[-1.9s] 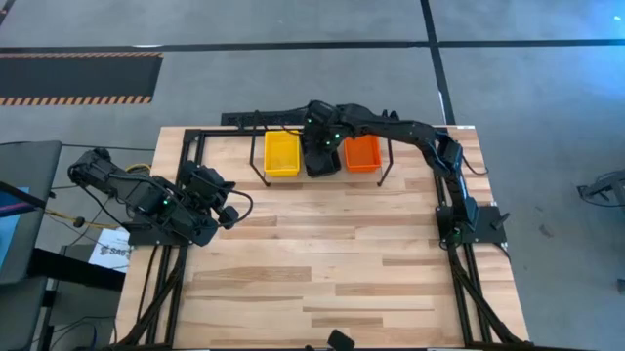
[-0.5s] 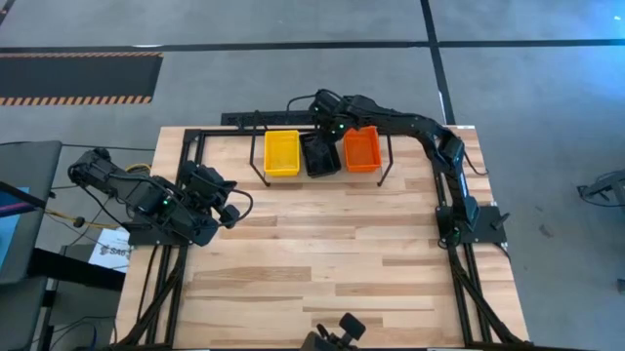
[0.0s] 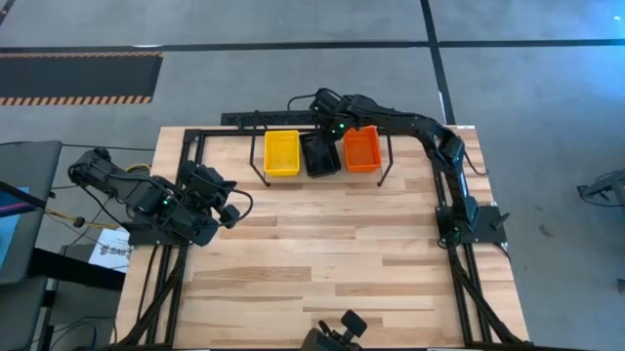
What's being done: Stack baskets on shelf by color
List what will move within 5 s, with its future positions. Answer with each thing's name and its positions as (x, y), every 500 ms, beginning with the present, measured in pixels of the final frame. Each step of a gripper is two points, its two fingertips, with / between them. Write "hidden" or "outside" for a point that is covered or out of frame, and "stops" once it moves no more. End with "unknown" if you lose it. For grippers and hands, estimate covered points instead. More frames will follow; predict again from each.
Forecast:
robot's left gripper: (236, 183)/(236, 183) (236, 183)/(236, 183) (236, 183)/(236, 183) (236, 182)/(236, 182) (233, 183)/(233, 183) (238, 201)/(238, 201) (236, 201)/(236, 201) (235, 195)/(235, 195) stops
robot's right gripper: (323, 138)/(323, 138) (322, 141)/(322, 141) (324, 145)/(324, 145) (309, 141)/(309, 141) (307, 132)/(307, 132) (393, 121)/(393, 121) (437, 167)/(437, 167) (452, 165)/(452, 165) (436, 186)/(436, 186) (429, 175)/(429, 175) (420, 181)/(420, 181)

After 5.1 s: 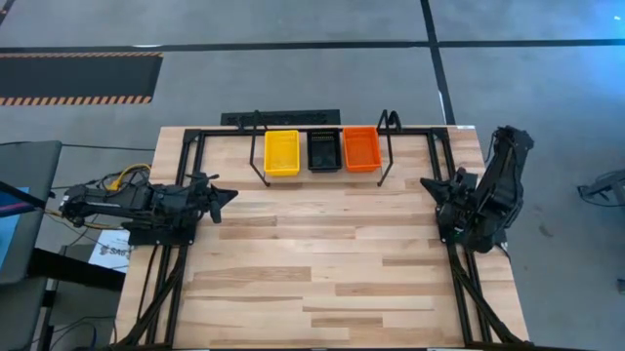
robot's right gripper: (420, 181)/(420, 180) (423, 170)/(423, 170) (427, 163)/(428, 163) (430, 188)/(430, 188) (431, 165)/(431, 165) (452, 135)/(452, 135) (476, 124)/(477, 124) (462, 134)/(462, 134) (446, 150)/(446, 150) (462, 124)/(462, 124) (468, 126)/(468, 126)

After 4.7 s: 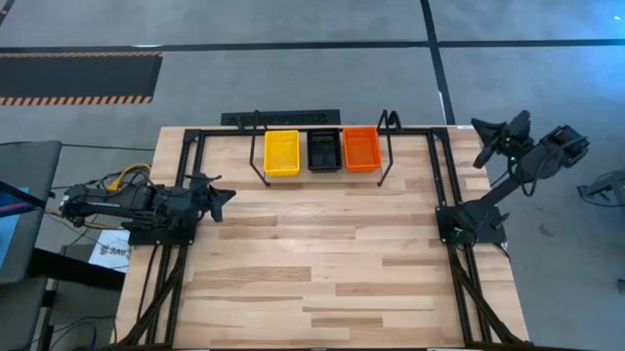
robot's left gripper: (236, 193)/(236, 193) (243, 192)/(243, 192) (248, 195)/(248, 195) stops
robot's right gripper: (471, 120)/(471, 120) (467, 124)/(467, 124) (462, 123)/(462, 123) (460, 124)/(460, 124) (451, 142)/(451, 142) (468, 128)/(468, 128) (487, 177)/(487, 177) (464, 211)/(464, 211) (430, 216)/(430, 216) (403, 222)/(403, 222) (407, 218)/(407, 218)

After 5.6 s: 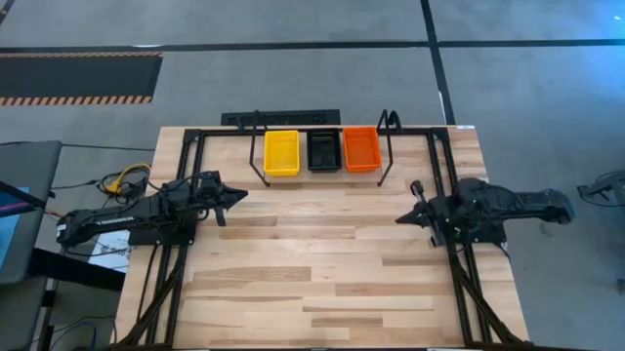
robot's right gripper: (396, 221)/(396, 221) (396, 217)/(396, 217) (393, 214)/(393, 214) (389, 200)/(389, 200) (390, 208)/(389, 205) stops

